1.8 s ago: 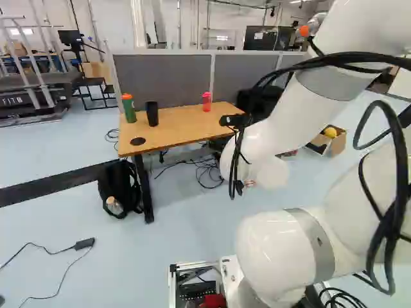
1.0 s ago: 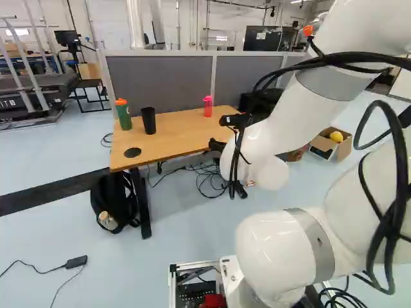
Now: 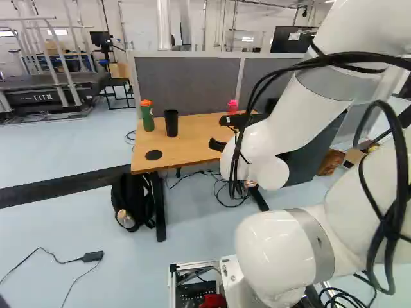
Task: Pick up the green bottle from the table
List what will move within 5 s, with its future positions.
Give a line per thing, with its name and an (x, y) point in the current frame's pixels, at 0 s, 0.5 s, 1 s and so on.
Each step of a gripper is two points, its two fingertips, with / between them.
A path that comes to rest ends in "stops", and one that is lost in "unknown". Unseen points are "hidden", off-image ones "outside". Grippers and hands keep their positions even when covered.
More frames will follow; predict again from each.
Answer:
green bottle with orange cap: (148, 116) (164, 115) (182, 114) (198, 115) (200, 116) (201, 118) stops
robot's right gripper: (213, 140)/(240, 138) (213, 140)/(240, 138) (213, 140)/(240, 138) (213, 140)/(240, 138) (213, 140)/(240, 138) (213, 140)/(240, 138) (212, 135)/(239, 134) (209, 126)/(237, 125) (206, 116)/(233, 115) (202, 106)/(228, 105) (197, 111)/(222, 109)

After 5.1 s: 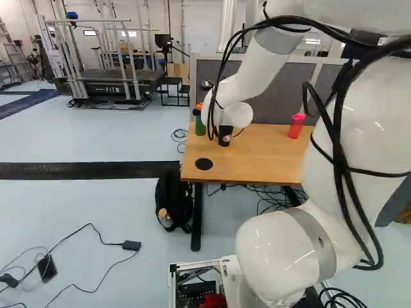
green bottle with orange cap: (201, 119) (201, 119) (201, 119) (201, 119) (201, 119) (203, 118) (204, 112) (204, 106) stops
robot's right gripper: (196, 112)/(221, 110) (195, 109)/(218, 108) (194, 108)/(216, 107) (194, 113)/(215, 112) (194, 113)/(213, 112) (198, 111)/(208, 111) (198, 105)/(208, 105) (198, 100)/(209, 99) (199, 95)/(210, 95) stops

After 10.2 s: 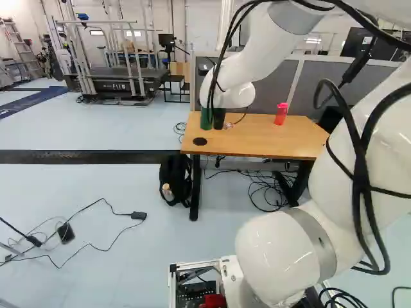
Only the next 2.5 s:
green bottle with orange cap: (207, 110) (210, 115) (215, 125) (221, 136) (225, 144) (227, 148)
robot's right gripper: (200, 102)/(212, 102) (203, 107)/(215, 106) (208, 116)/(220, 115) (214, 127)/(226, 127) (217, 135)/(230, 134) (219, 138)/(232, 138)

